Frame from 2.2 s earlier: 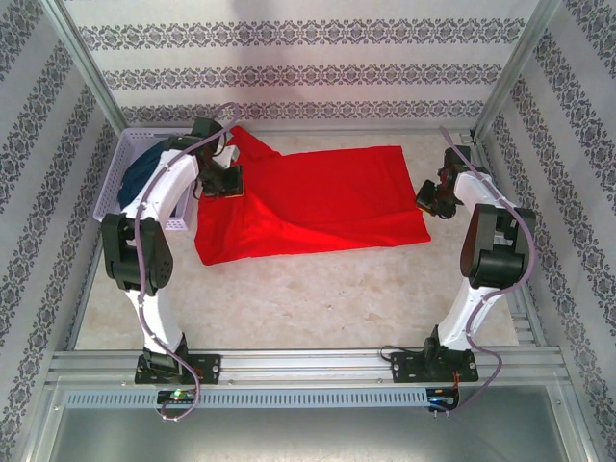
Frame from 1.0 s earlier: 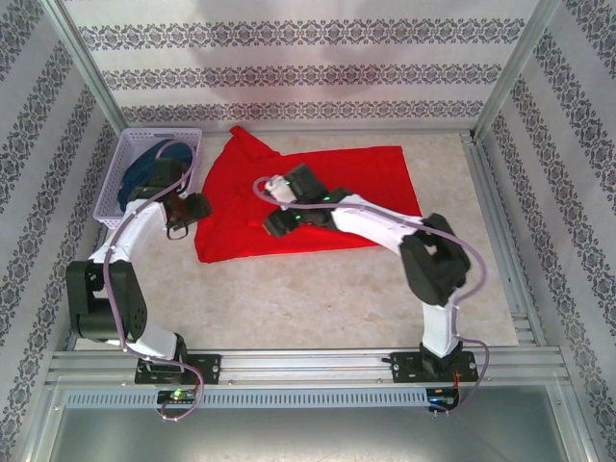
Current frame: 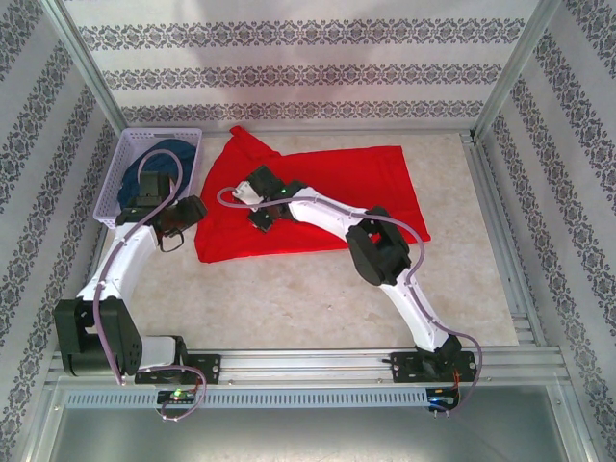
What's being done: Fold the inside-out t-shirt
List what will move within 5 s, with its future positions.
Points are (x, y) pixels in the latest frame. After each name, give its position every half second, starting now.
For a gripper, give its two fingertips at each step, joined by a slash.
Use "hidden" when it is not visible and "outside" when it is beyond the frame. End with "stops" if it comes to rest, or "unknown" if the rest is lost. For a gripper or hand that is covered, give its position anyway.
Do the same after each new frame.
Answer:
red t-shirt: (306, 201) (306, 201) (306, 201) (306, 201) (306, 200) (306, 199) (306, 199) (311, 201) (313, 210) (316, 218) (318, 225)
robot's left gripper: (184, 220)/(200, 210) (185, 224)/(201, 214) (184, 224)/(201, 214) (185, 227)/(201, 216) (187, 231)/(204, 221) (192, 234)/(208, 223) (226, 238)/(241, 229) (223, 242)/(239, 234) (219, 273)/(237, 265) (230, 216)/(246, 212) (246, 210)/(256, 209)
robot's right gripper: (257, 217)/(258, 217) (249, 224)/(255, 214) (252, 227)/(255, 222) (257, 219)/(257, 219) (271, 194)/(272, 193) (288, 188)/(298, 185) (384, 218)/(397, 221) (402, 236)/(412, 240) (415, 260)/(426, 265) (380, 233)/(394, 236) (373, 234)/(387, 236)

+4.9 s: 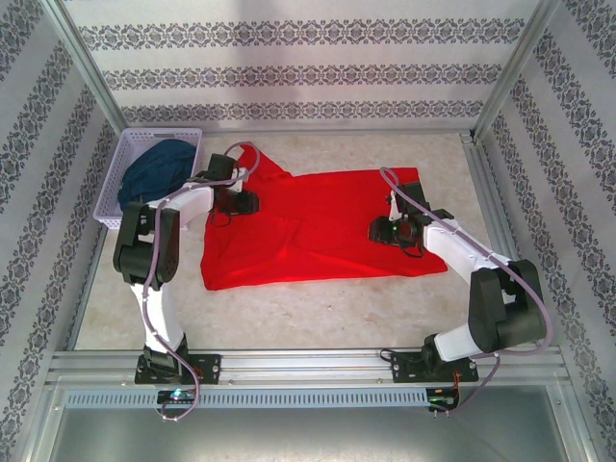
red t-shirt: (318, 225) (318, 225) (318, 224) (318, 224) (318, 223) (318, 223) (319, 224) (322, 238) stops
robot's left gripper: (244, 208)/(256, 208) (250, 211)/(252, 211) (249, 208)/(249, 208) (245, 203)/(247, 203) (233, 200)/(247, 200) (249, 218)/(267, 214) (253, 246)/(270, 243) (252, 246)/(271, 243) (250, 199)/(271, 196) (249, 205)/(270, 202) (249, 208)/(269, 205)
robot's right gripper: (373, 234)/(387, 236) (373, 234)/(387, 236) (373, 236)/(387, 238) (373, 237)/(387, 240) (379, 230)/(395, 233) (400, 191)/(418, 199) (401, 225)/(417, 233) (412, 230)/(429, 239) (422, 185)/(435, 195) (420, 182)/(429, 190) (417, 181)/(419, 183)

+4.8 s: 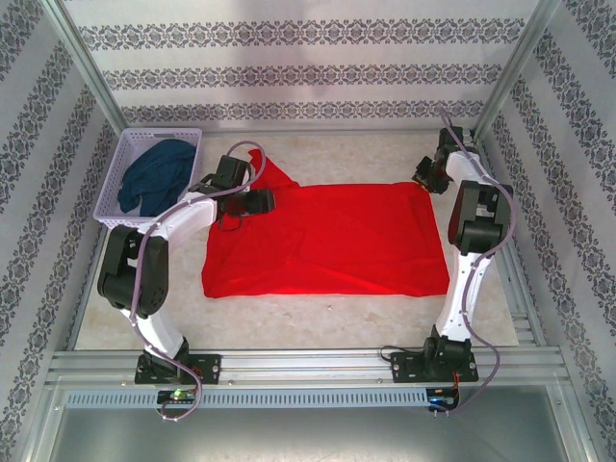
robot's left gripper: (249, 207)/(269, 204) (249, 207)/(269, 204) (250, 208)/(270, 204) (250, 208)/(270, 205) (247, 206)/(267, 203) (243, 175)/(262, 171) (253, 165)/(268, 162) (257, 157)/(265, 156) (259, 158)/(260, 158) (255, 155)/(256, 155) (247, 162)/(248, 162)
robot's right gripper: (417, 181)/(422, 185) (417, 180)/(420, 182) (415, 179)/(428, 184) (419, 185)/(426, 187) (418, 181)/(419, 181) (419, 173)/(420, 173) (417, 174)/(418, 174) (417, 177)/(417, 178) (416, 177)/(417, 177) (419, 169)/(420, 169) (422, 171)/(423, 171)

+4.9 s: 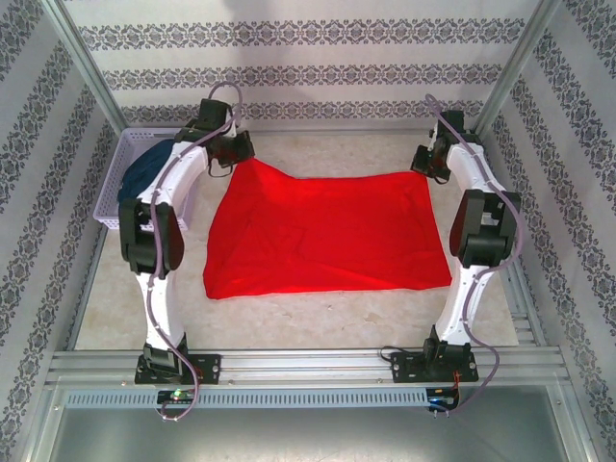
red t-shirt: (323, 232) (325, 240) (326, 248) stops
robot's left gripper: (250, 153)/(250, 153) (238, 181)/(238, 181) (238, 217)/(238, 217) (238, 225)/(238, 225) (238, 231)/(238, 231) (236, 241)/(237, 241) (237, 249)/(237, 249) (238, 250)/(238, 250) (238, 250)/(238, 250) (238, 249)/(239, 249) (235, 259)/(240, 257)
robot's right gripper: (420, 170)/(421, 170) (428, 180)/(429, 181) (432, 199)/(432, 199) (429, 218)/(430, 218) (432, 218)/(432, 219) (431, 222)/(432, 223) (422, 224)/(436, 225) (346, 230)/(358, 229) (276, 254)/(288, 256) (265, 240)/(275, 244) (273, 246)/(275, 246)

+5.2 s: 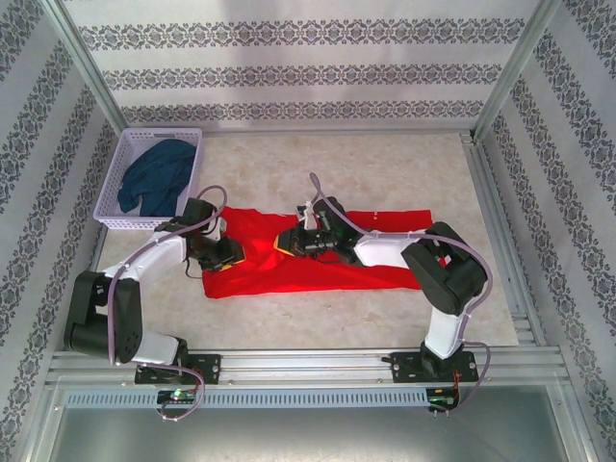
robot's left gripper: (234, 263)/(242, 259) (231, 260)/(244, 254) (241, 258)/(245, 257) (236, 257)/(237, 257) (233, 263)/(241, 261) (228, 257)/(242, 253) (236, 264)/(243, 261) (231, 267)/(233, 267) (209, 260)/(230, 256) (204, 247)/(235, 241) (216, 249)/(240, 244)
robot's right gripper: (275, 245)/(276, 246) (279, 252)/(291, 255) (277, 261)/(288, 262) (278, 260)/(289, 261) (286, 259)/(298, 260) (287, 259)/(299, 260) (285, 261)/(297, 262) (286, 261)/(298, 262) (289, 256)/(301, 256) (275, 255)/(292, 252) (277, 256)/(295, 253)

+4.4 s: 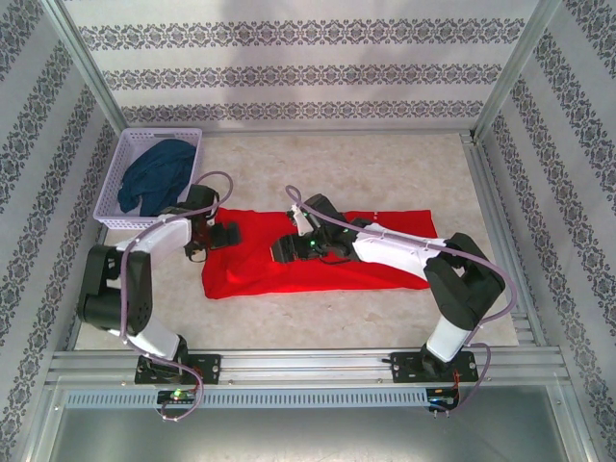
red t-shirt: (324, 251) (327, 251) (329, 251) (321, 250) (297, 248) (277, 246) (300, 247) (311, 248) (314, 248) (322, 248) (329, 249)
robot's left gripper: (202, 247)/(234, 240) (212, 249)/(239, 243) (238, 250)/(250, 248) (243, 249)/(244, 249) (213, 232)/(214, 232) (208, 214)/(208, 214) (270, 220)/(270, 220) (286, 219)/(287, 219) (296, 220)/(297, 221) (327, 230)/(328, 230) (349, 230)/(366, 232)
robot's right gripper: (274, 254)/(292, 251) (277, 256)/(295, 253) (278, 257)/(295, 254) (286, 251)/(303, 249) (328, 235)/(347, 235) (344, 236)/(364, 237) (352, 244)/(370, 248) (353, 249)/(370, 254) (353, 248)/(369, 253) (367, 235)/(383, 242) (378, 241)/(396, 249)

